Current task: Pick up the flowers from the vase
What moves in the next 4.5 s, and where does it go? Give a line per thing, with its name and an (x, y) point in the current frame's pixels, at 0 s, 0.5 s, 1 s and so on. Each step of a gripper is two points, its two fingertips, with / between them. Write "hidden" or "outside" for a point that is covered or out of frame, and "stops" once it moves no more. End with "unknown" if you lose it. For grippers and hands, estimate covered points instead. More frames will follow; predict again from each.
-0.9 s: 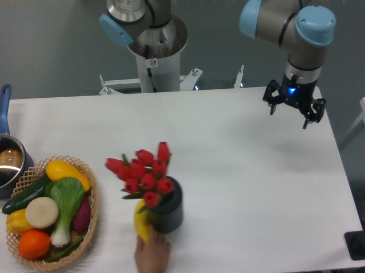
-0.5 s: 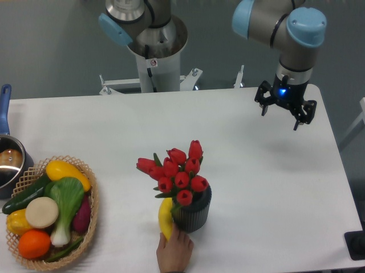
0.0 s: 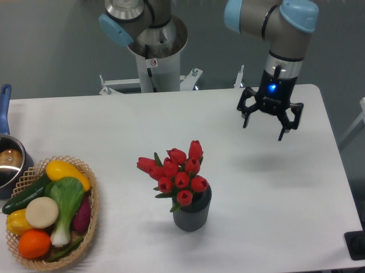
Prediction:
red tulip bouquet: (177, 175) (177, 175) (177, 175) (179, 176) (182, 179) (188, 183) (191, 179) (191, 165) (197, 143) (232, 130)
gripper: (279, 137)/(247, 126) (249, 158)/(217, 141) (218, 181)/(188, 160) (198, 188)/(175, 168) (191, 182)/(191, 182) (196, 185)/(196, 185) (199, 183)/(199, 183) (198, 168)/(198, 168) (201, 148)/(201, 148) (243, 136)/(243, 136)

